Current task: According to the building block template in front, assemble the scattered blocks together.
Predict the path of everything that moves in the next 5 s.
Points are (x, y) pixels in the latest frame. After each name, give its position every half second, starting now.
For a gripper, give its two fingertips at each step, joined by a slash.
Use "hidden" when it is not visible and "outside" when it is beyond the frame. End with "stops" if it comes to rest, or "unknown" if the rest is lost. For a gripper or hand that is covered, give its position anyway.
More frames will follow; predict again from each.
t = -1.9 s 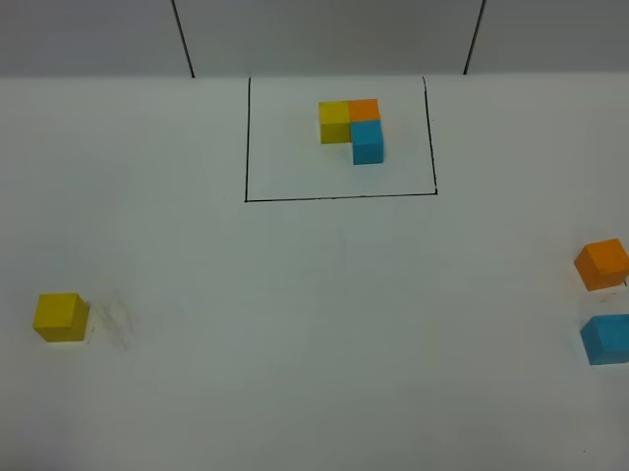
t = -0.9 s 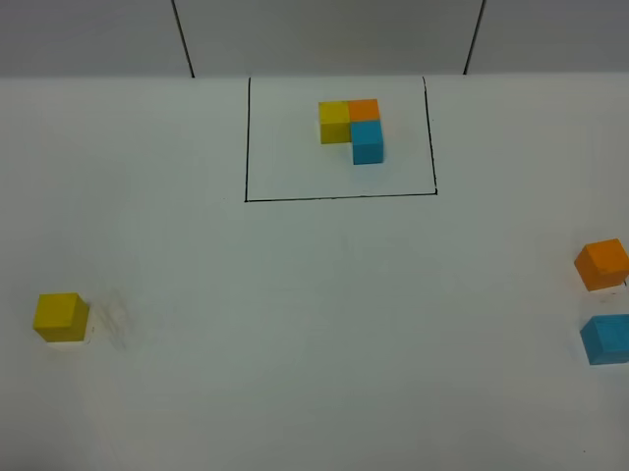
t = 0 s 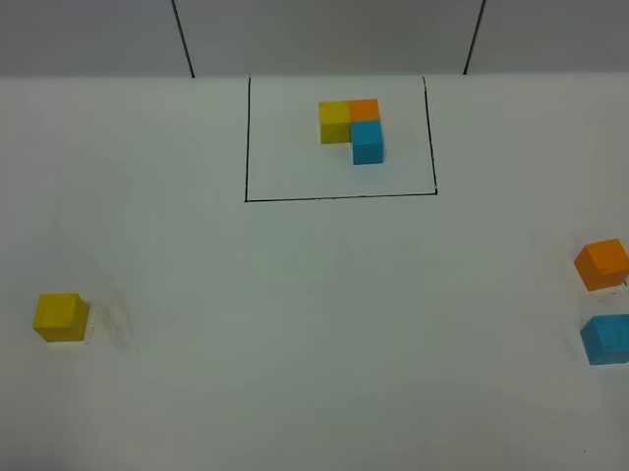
yellow cube: (61, 317) (61, 317) (61, 317) (61, 317) (61, 317) (61, 317) (61, 317) (61, 317) (61, 317) (61, 317) (47, 301)
left gripper: outside outside outside outside (69, 328)/(10, 330) (69, 325)/(13, 328) (70, 320)/(20, 324) (81, 316)/(29, 320) (90, 321)/(34, 324) (87, 322)/(41, 325) (72, 306)/(26, 309)

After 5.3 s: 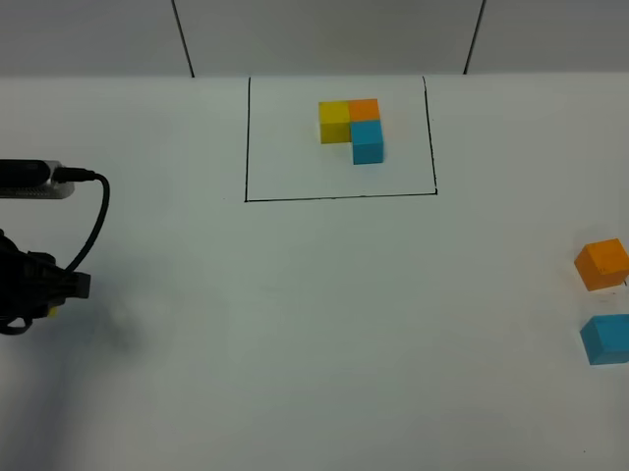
yellow cube: (39, 292) (63, 310) (106, 349) (106, 362) (105, 368) (107, 371) (123, 356) (160, 323) (214, 305) (237, 282) (253, 262)
left gripper: (63, 296)/(18, 299) (84, 332)/(45, 298) (120, 380)/(109, 324) (121, 394)/(112, 336) (119, 400)/(114, 339) (120, 404)/(119, 343) (136, 390)/(136, 329) (172, 355)/(172, 297) (223, 331)/(223, 282) (244, 307)/(244, 262) (260, 286)/(260, 245)

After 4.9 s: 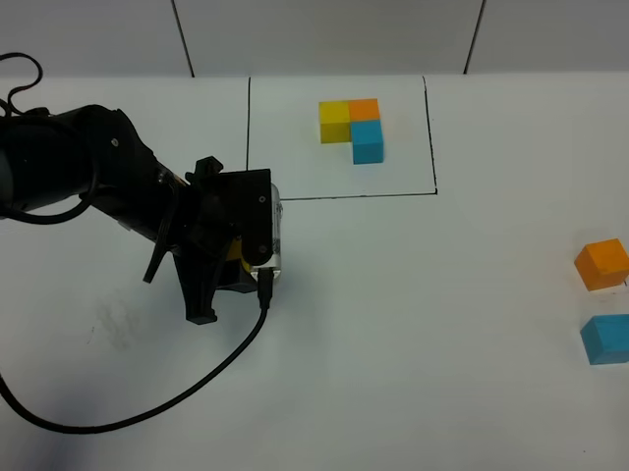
yellow cube: (249, 263) (267, 259) (280, 258) (284, 261) (287, 267) stops
left gripper: (255, 287)/(255, 245) (276, 283)/(272, 243) (289, 281)/(284, 242) (294, 285)/(288, 245) (298, 291)/(291, 251) (299, 293)/(293, 253) (300, 295)/(292, 251) (302, 298)/(290, 244) (304, 279)/(290, 220) (306, 255)/(284, 210) (308, 239)/(269, 226)

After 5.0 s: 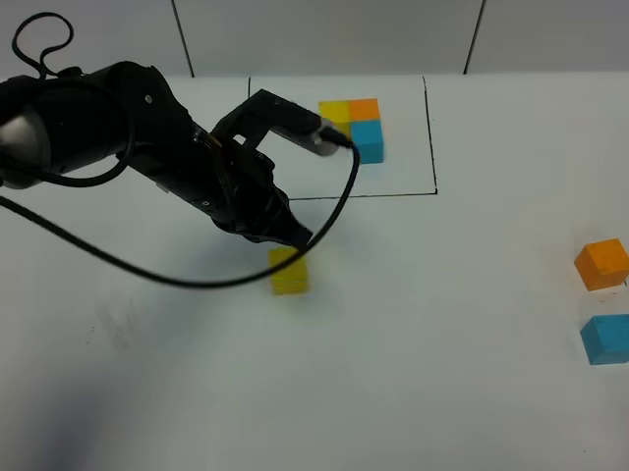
left gripper: (309, 237)/(267, 228) (285, 212)/(247, 216) (201, 223)/(157, 234) (57, 273)/(0, 281) outside outside outside outside outside outside outside

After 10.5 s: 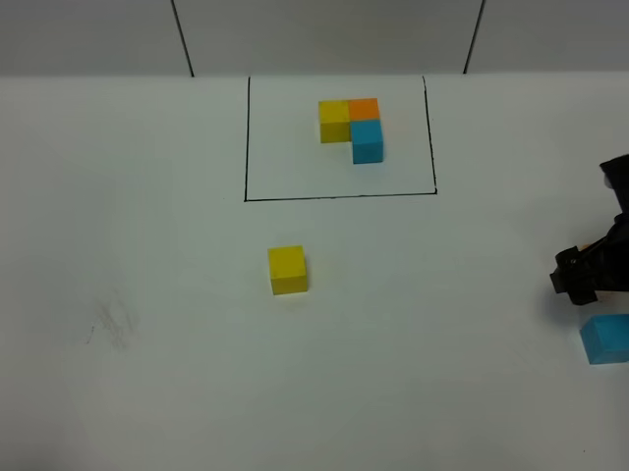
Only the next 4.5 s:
orange cube: (602, 264) (602, 264) (602, 264) hidden hidden hidden hidden (600, 291) (544, 283) (462, 240)
right gripper: (578, 294)/(625, 273) (576, 285)/(623, 263) (581, 288)/(621, 266) (588, 276)/(623, 256) (596, 261)/(626, 242) (604, 248)/(627, 230) (599, 282)/(618, 245) (578, 319)/(589, 266) (529, 311)/(529, 259) (452, 267)/(447, 218)

